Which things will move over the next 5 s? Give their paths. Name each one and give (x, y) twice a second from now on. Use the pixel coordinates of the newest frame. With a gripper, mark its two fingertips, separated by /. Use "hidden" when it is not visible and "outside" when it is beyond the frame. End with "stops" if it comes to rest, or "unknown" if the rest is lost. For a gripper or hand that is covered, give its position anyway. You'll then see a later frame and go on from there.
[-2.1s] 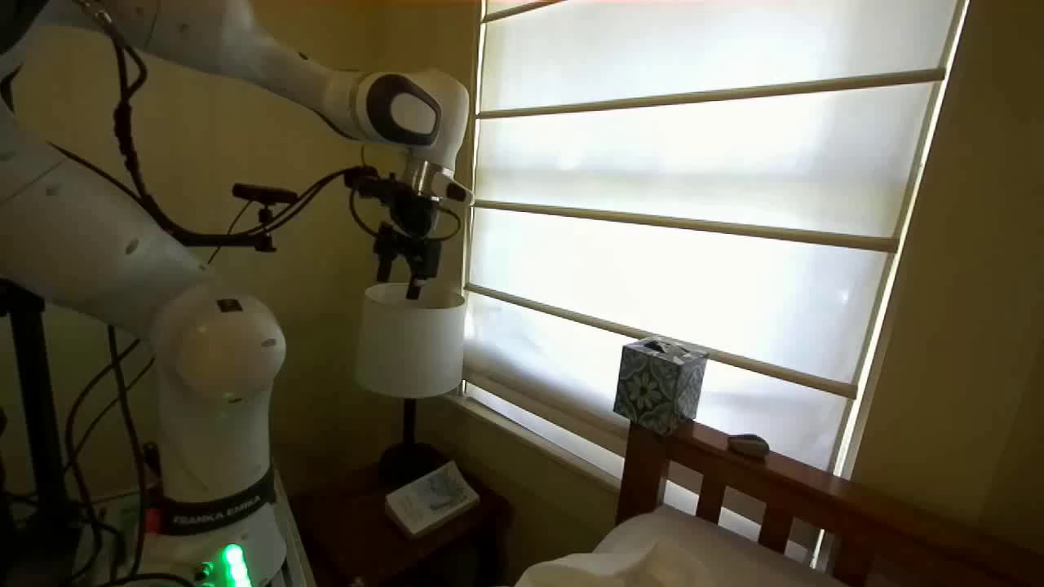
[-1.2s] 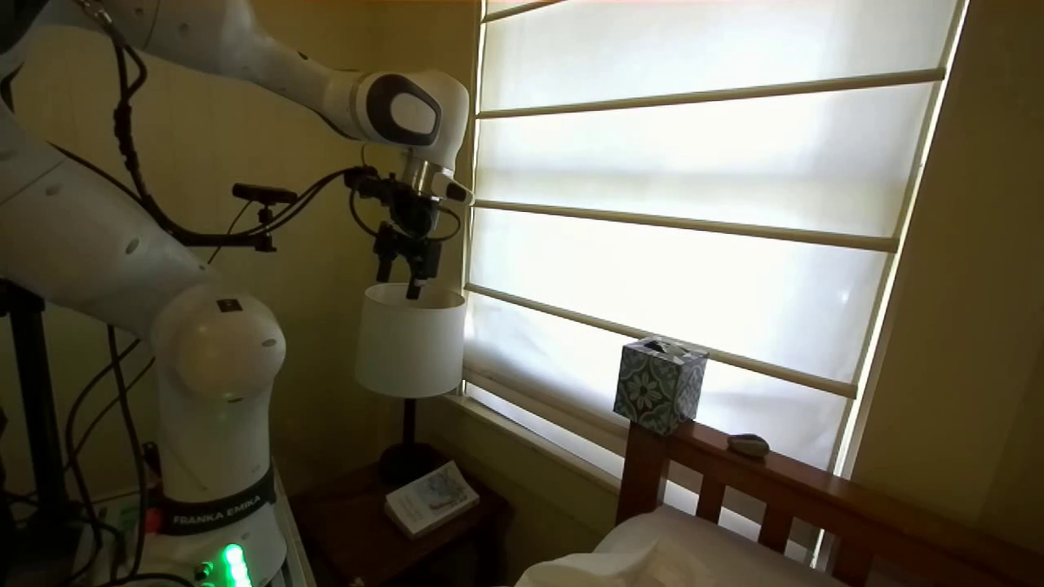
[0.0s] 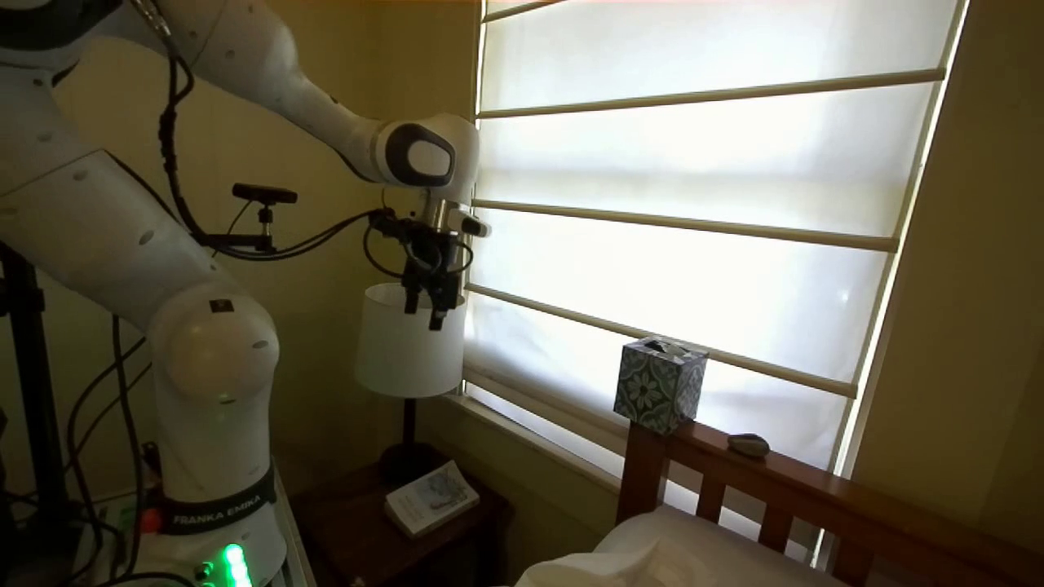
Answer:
gripper: (436, 328)/(413, 314) (436, 374)/(415, 357) (433, 382)/(413, 364) (448, 438)/(431, 412) (429, 481)/(414, 451) (449, 489)/(433, 461) (461, 504)/(442, 478) (455, 531)/(434, 501) (457, 535)/(436, 506) (453, 521)/(429, 496) (445, 518)/(417, 498)

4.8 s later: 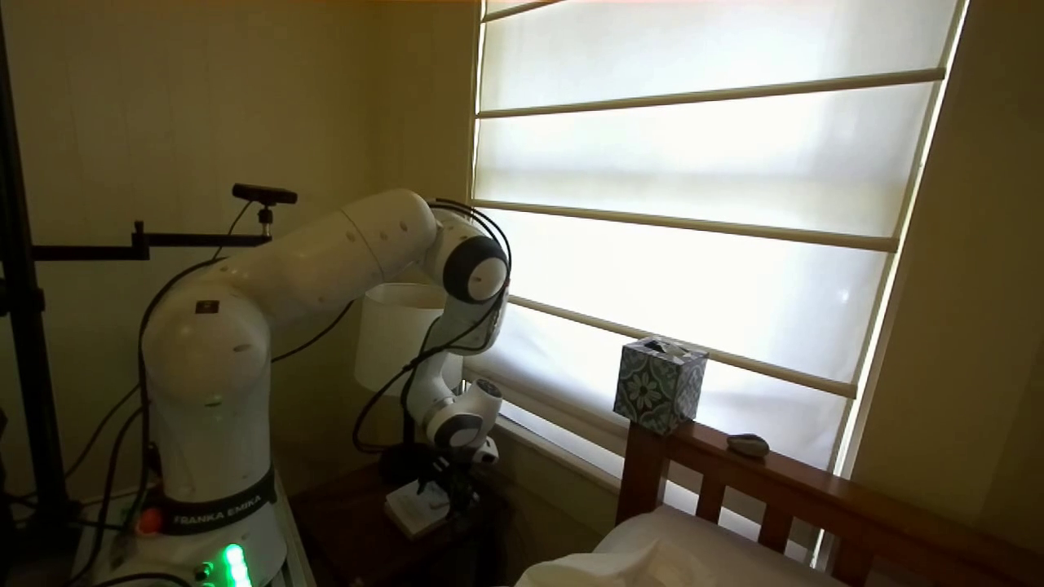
gripper: (448, 515)/(422, 493) (447, 518)/(418, 505) (476, 516)/(449, 507) (488, 534)/(465, 514) (465, 511)/(444, 487) (461, 519)/(438, 495) (463, 519)/(438, 497) (458, 514)/(441, 499) (463, 508)/(459, 503) (478, 517)/(478, 516) (465, 514)/(454, 503)

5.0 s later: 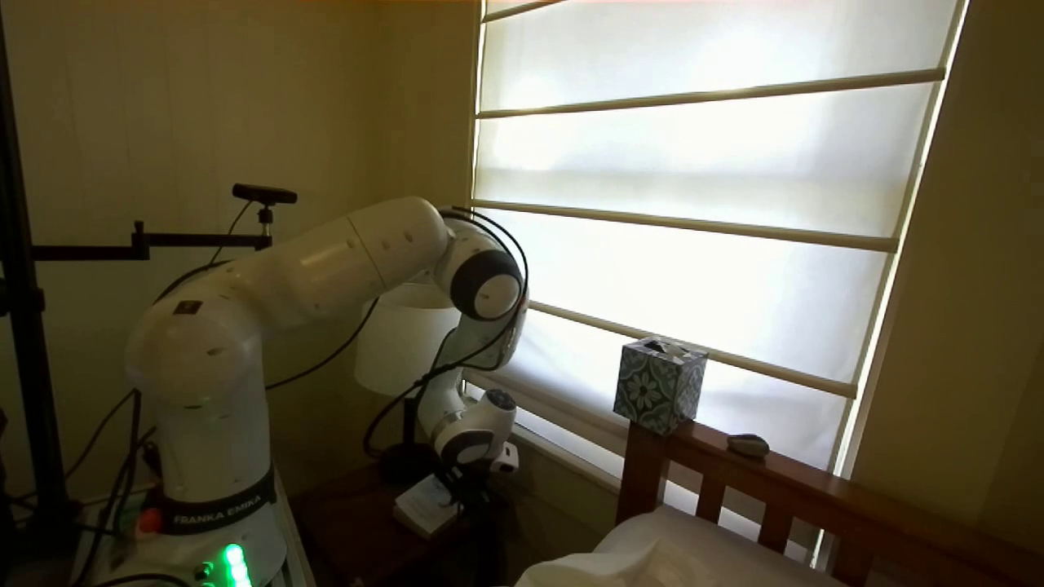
gripper: (465, 514)/(454, 503) (458, 511)/(431, 495) (461, 501)/(431, 489) (457, 499)/(425, 489) (457, 505)/(426, 496) (471, 515)/(440, 505) (485, 523)/(456, 509) (471, 506)/(442, 492) (455, 503)/(422, 495) (439, 513)/(401, 509) (440, 509)/(403, 508)

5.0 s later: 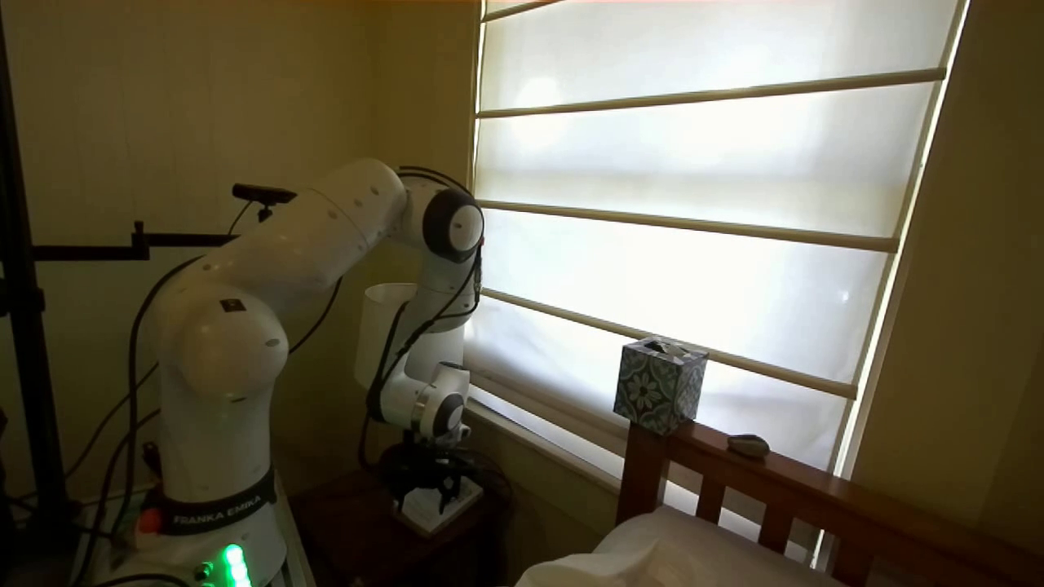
gripper: (440, 509)/(403, 508) (436, 493)/(403, 503) (440, 488)/(409, 504) (436, 475)/(409, 494) (436, 474)/(409, 493) (433, 467)/(408, 488) (432, 471)/(408, 491) (437, 474)/(414, 493) (452, 478)/(426, 493) (457, 480)/(428, 493) (436, 494)/(411, 507)

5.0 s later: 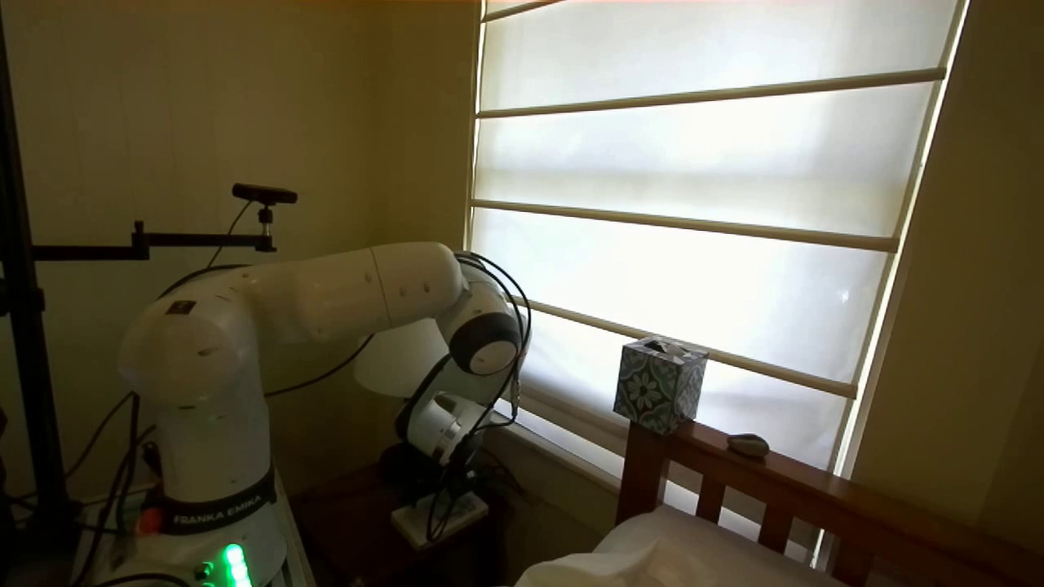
gripper: (436, 494)/(411, 507) (430, 500)/(409, 513) (435, 502)/(414, 515) (441, 505)/(420, 518) (428, 490)/(407, 503) (428, 466)/(400, 477) (465, 449)/(432, 463) (480, 462)/(443, 473) (473, 497)/(433, 499) (482, 498)/(445, 497) (512, 519)/(478, 505)

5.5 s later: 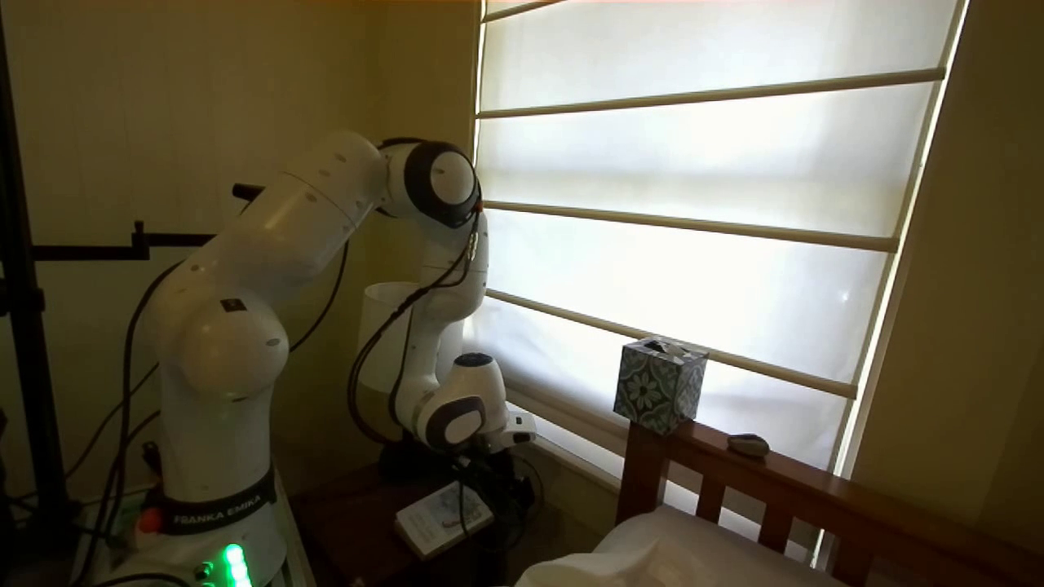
gripper: (522, 513)/(492, 496) (525, 531)/(501, 509) (524, 540)/(500, 517) (524, 540)/(500, 517) (534, 551)/(509, 525) stops

